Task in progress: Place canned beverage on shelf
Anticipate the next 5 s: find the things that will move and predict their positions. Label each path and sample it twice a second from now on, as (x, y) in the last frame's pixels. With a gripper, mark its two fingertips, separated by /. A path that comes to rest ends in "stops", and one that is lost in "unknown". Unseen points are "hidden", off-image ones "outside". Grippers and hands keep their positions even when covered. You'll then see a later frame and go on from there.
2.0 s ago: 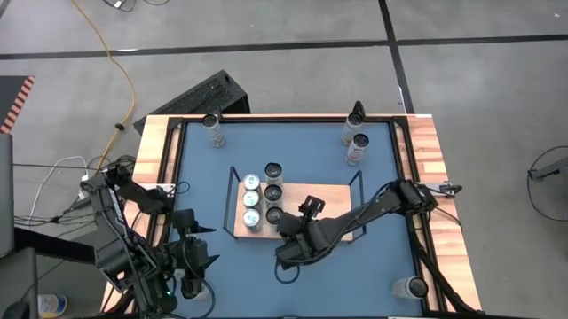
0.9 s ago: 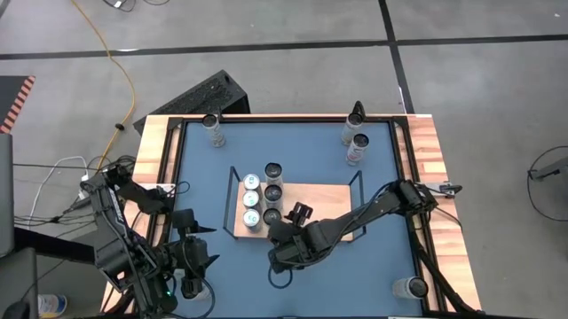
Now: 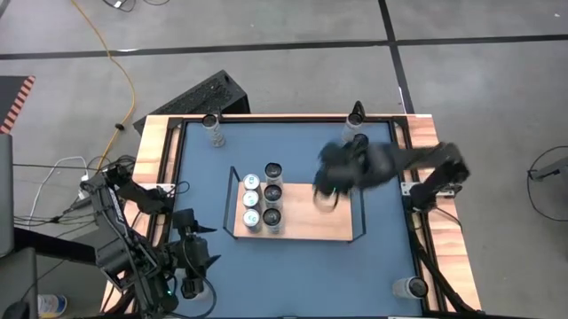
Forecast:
black-topped beverage can: (357, 149) (357, 149) (357, 149) (357, 149) (357, 149) (357, 149) (357, 150) (358, 150) (358, 151) (353, 147) (345, 142)
robot's right gripper: (321, 169)/(334, 154) (356, 139)/(372, 133) (348, 142)/(363, 135) (349, 143)/(362, 133) (352, 149)/(362, 137) (354, 148)/(364, 136) (354, 145)/(364, 133) (354, 147)/(364, 135) (357, 152)/(366, 140) (355, 151)/(361, 141) (333, 145)/(339, 132)

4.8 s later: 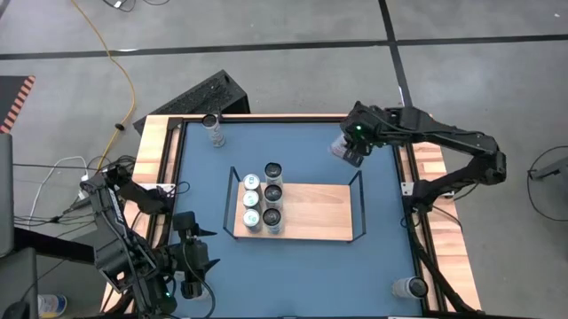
black-topped beverage can: (345, 142) hidden hidden (296, 178) (297, 181) stops
robot's right gripper: (345, 144)/(352, 133) (316, 165)/(318, 152) (303, 181)/(302, 167) (302, 181)/(301, 168) (300, 181)/(299, 168) (299, 183)/(298, 169) stops

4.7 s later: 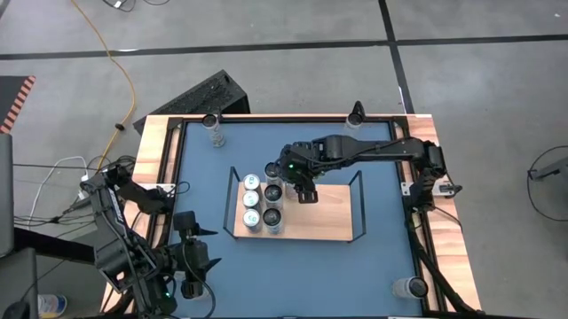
robot's left gripper: (219, 235)/(221, 259) (219, 235)/(221, 259) (219, 236)/(221, 260) (219, 236)/(221, 260) (222, 245)/(222, 270) (222, 248)/(221, 273) (222, 249)/(220, 274) (222, 249)/(220, 274) (221, 250)/(219, 274) (215, 269)/(215, 294) (199, 272)/(207, 293)
robot's right gripper: (297, 187)/(295, 171) (296, 185)/(295, 169) (297, 188)/(297, 171) (296, 188)/(296, 172) (298, 188)/(298, 171) (300, 186)/(301, 165) (300, 184)/(300, 163) (301, 194)/(300, 173) (313, 190)/(313, 169) (327, 198)/(328, 175) (326, 202)/(327, 179)

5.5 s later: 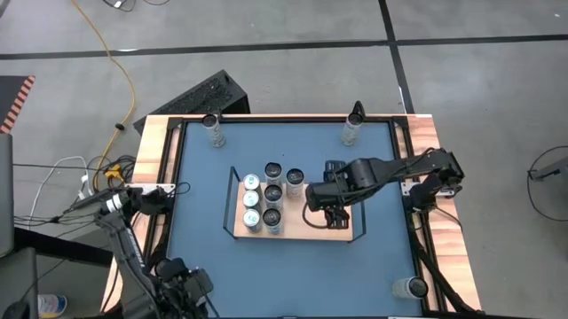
black-topped beverage can: (194, 290) (194, 290) (194, 290) (195, 290) (200, 288) (207, 286) (223, 281) (239, 276) (245, 274) stops
robot's left gripper: (196, 282)/(206, 301) (187, 281)/(199, 299) (187, 280)/(197, 299) (185, 282)/(194, 301) (192, 279)/(198, 296) (202, 276)/(209, 293) (218, 272)/(224, 289) (240, 265)/(242, 283) (243, 263)/(244, 280) stops
robot's right gripper: (327, 210)/(327, 187) (327, 220)/(326, 197) (320, 218)/(320, 194) (319, 214)/(320, 191) (318, 217)/(319, 193) (313, 226)/(312, 202) (300, 263)/(296, 235) (272, 281)/(267, 253) (254, 294)/(250, 267) (248, 288)/(245, 261) (247, 287)/(244, 262)

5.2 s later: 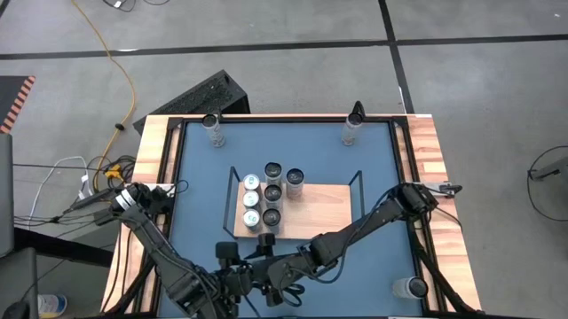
black-topped beverage can: (248, 271) (250, 270) (253, 268) (266, 268) (298, 234) (308, 215) (302, 211) (297, 207) stops
robot's left gripper: (247, 263)/(248, 280) (248, 263)/(249, 280) (241, 260)/(243, 285) (226, 256)/(232, 281) stops
robot's right gripper: (248, 284)/(246, 261) (248, 279)/(247, 261) (249, 275)/(248, 261) (260, 281)/(259, 267) (300, 240)/(302, 224) (312, 214)/(314, 202) (302, 213)/(303, 201) (298, 208)/(299, 196) (295, 206)/(296, 194) stops

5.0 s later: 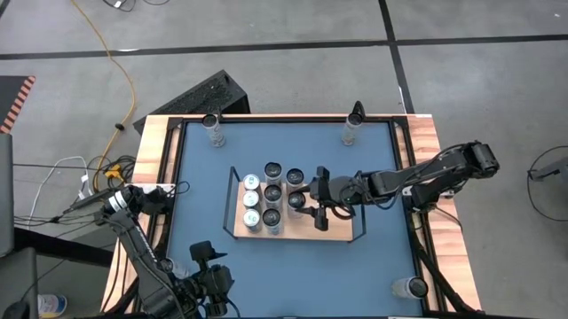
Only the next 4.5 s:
robot's right gripper: (295, 209)/(296, 192) (296, 209)/(297, 192) (297, 211)/(298, 194) (301, 217)/(303, 194) (309, 214)/(312, 201) (308, 214)/(309, 212) (306, 210)/(306, 210) (305, 218)/(305, 218) (299, 212)/(299, 212) (301, 222)/(301, 222)

